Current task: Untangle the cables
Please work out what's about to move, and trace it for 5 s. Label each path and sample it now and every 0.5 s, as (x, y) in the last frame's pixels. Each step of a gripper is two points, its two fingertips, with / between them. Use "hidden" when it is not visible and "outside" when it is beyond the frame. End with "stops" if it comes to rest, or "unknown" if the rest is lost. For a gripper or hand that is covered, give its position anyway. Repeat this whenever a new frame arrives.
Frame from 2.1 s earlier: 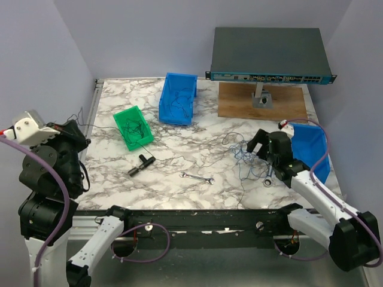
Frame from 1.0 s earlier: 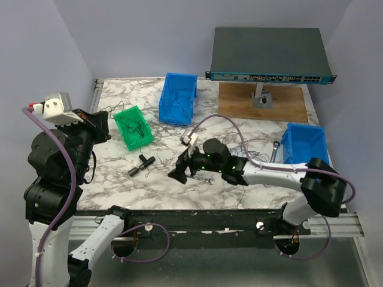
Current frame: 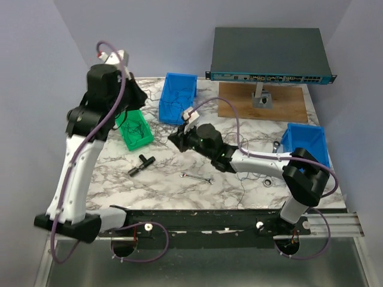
blue plastic bin: (178, 99) (178, 99) (178, 99) (178, 99) (180, 101) (183, 102) stops
thin black cable: (165, 114) (174, 102) (173, 96) (173, 91) (176, 93) (181, 98) (183, 100) (187, 104) stops
robot's left gripper: (146, 95)/(146, 95) (175, 77)/(175, 77) (165, 82)/(165, 82) (165, 91)/(168, 89) (157, 88)/(165, 85) (154, 90)/(164, 87) (147, 88)/(159, 84) (149, 88)/(161, 84) (151, 86)/(162, 82) (175, 95)/(187, 94) (185, 95)/(196, 100)
robot's right gripper: (169, 136)/(169, 136) (177, 115)/(177, 115) (165, 100)/(166, 100) (173, 101)/(173, 101) (180, 102)/(180, 102) (179, 95)/(179, 95) (176, 103)/(184, 103) (173, 107)/(190, 107) (180, 110)/(199, 111) (209, 116)/(228, 116) (227, 121)/(246, 121)

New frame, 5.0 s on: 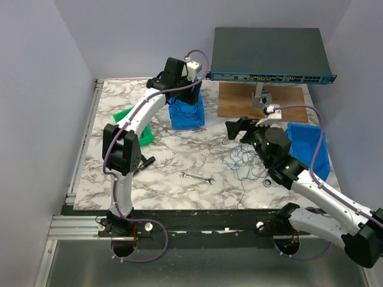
thin black cable: (188, 105) (188, 105) (188, 105) (188, 105) (188, 105) (187, 107) (184, 110) (180, 114) stops
robot's left gripper: (185, 95)/(197, 101) (192, 89)/(202, 97) (189, 97)/(198, 103) (188, 98)/(196, 103) (194, 98)/(195, 99) (187, 99)/(187, 99) (183, 113)/(183, 113) (173, 124)/(176, 125) (170, 109)/(182, 110) (165, 121)/(185, 121) (190, 159)/(207, 163)
robot's right gripper: (227, 121)/(246, 121) (229, 124)/(248, 124) (230, 124)/(249, 123) (231, 123)/(250, 123) (232, 122)/(251, 122) (232, 122)/(251, 123) (232, 128)/(250, 130) (225, 148)/(244, 150) (239, 146)/(258, 152) (247, 150)/(255, 153) (249, 146)/(250, 146)

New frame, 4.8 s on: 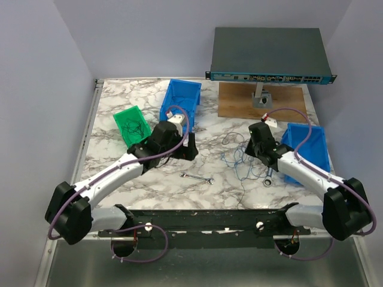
thin blue cable: (242, 162) (241, 163) (239, 164) (236, 166) (233, 168) (229, 166) (205, 155) (176, 158) (176, 158) (154, 154) (140, 155)
thin black cable: (245, 175) (243, 175) (242, 175) (242, 175) (241, 175) (238, 173) (229, 169) (215, 172) (215, 173) (220, 172) (228, 170)
thin dark purple cable: (238, 146) (237, 149) (236, 152) (236, 154) (233, 154) (229, 151) (218, 148) (204, 153) (202, 154) (225, 146) (240, 142)
robot's left gripper: (180, 148)/(198, 152) (209, 163)/(225, 168) (217, 164)/(232, 167) (223, 172)/(229, 174) (217, 168)/(217, 168) (210, 165)/(210, 165) (174, 141)/(174, 141) (170, 143)/(170, 143) (169, 138)/(170, 138) (147, 126)/(147, 126) (134, 128)/(134, 128)
robot's right gripper: (249, 148)/(249, 148) (237, 149)/(237, 149) (235, 157)/(235, 157) (233, 158)/(234, 158) (234, 153)/(248, 156) (236, 160)/(240, 161) (253, 141)/(254, 142) (223, 148)/(236, 148) (199, 158)/(213, 155) (223, 149)/(223, 149) (250, 146)/(251, 146)

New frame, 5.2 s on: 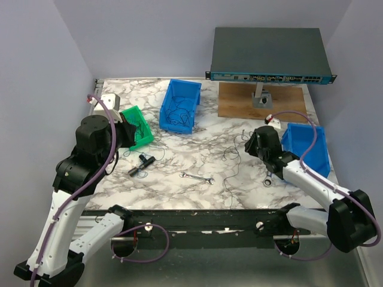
thin blue cable: (139, 157) (158, 149) (182, 158) (185, 158) (185, 162) (193, 160) (231, 143) hidden (335, 113) (334, 117) hidden
robot's left gripper: (135, 126)/(135, 126) (162, 127)/(162, 127) (185, 133)/(185, 133) (194, 132)/(194, 132) (192, 130)/(192, 131) (178, 127)/(190, 129) (167, 135)/(184, 138) (173, 157)/(188, 159) (184, 163)/(199, 169) (186, 165)/(200, 176) (187, 162)/(201, 174)
robot's right gripper: (245, 144)/(251, 146) (215, 147)/(227, 141) (188, 158)/(196, 142) (173, 164)/(180, 145) (173, 147)/(175, 144) (181, 141)/(181, 141) (227, 111)/(227, 111) (294, 82)/(295, 82) (334, 91)/(335, 91) (323, 115)/(324, 115) (319, 138)/(319, 138)

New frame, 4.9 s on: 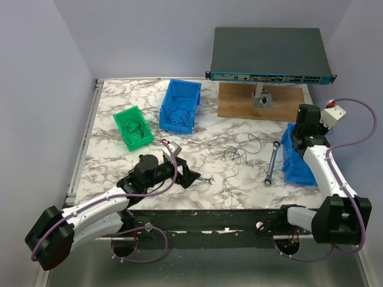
thin black cable: (231, 170) (231, 170) (231, 170) (231, 170) (231, 170) (231, 170) (232, 169) (235, 168) (212, 166) (173, 159) (165, 147)
thin dark purple cable: (242, 148) (242, 148) (242, 148) (242, 148) (242, 148) (242, 148) (244, 146) (247, 142) (249, 143) (253, 145) (240, 149)
robot's left gripper: (187, 162)/(201, 174) (187, 162)/(200, 174) (187, 162)/(200, 175) (187, 163)/(200, 175) (187, 163)/(200, 175) (187, 163)/(200, 176) (213, 180)/(225, 196) (223, 188)/(239, 197) (211, 171)/(211, 171) (159, 142)/(159, 142) (161, 141)/(161, 141)
robot's right gripper: (318, 133)/(319, 133) (305, 149)/(305, 149) (304, 147)/(311, 161) (293, 127)/(304, 139) (232, 149)/(251, 154) (239, 155)/(240, 156) (242, 139)/(242, 139) (252, 141)/(252, 141) (259, 149)/(260, 149) (262, 155)/(263, 155) (242, 154)/(242, 154)

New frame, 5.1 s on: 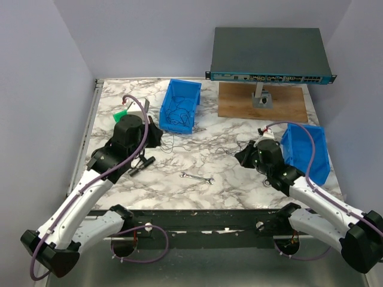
thin black cable: (166, 143) (175, 114) (179, 108) (180, 113) (179, 115) stops
thin dark purple cable: (235, 150) (232, 150) (231, 149) (227, 150) (212, 152) (206, 159) (205, 168) (203, 171) (201, 171) (190, 165) (172, 155)
robot's left gripper: (162, 131)/(162, 131) (169, 97)/(169, 97) (176, 90)/(176, 90) (175, 102)/(176, 103) (168, 93)/(183, 95) (167, 124)/(187, 126) (183, 153)/(202, 159) (195, 164)/(213, 171) (204, 172)/(208, 173) (203, 164)/(203, 164) (169, 139)/(169, 139)
robot's right gripper: (237, 155)/(237, 155) (233, 156)/(233, 156) (234, 155)/(234, 155) (233, 155)/(233, 155) (218, 155)/(219, 155) (209, 149)/(221, 144) (224, 157)/(240, 155) (231, 152)/(247, 152) stops

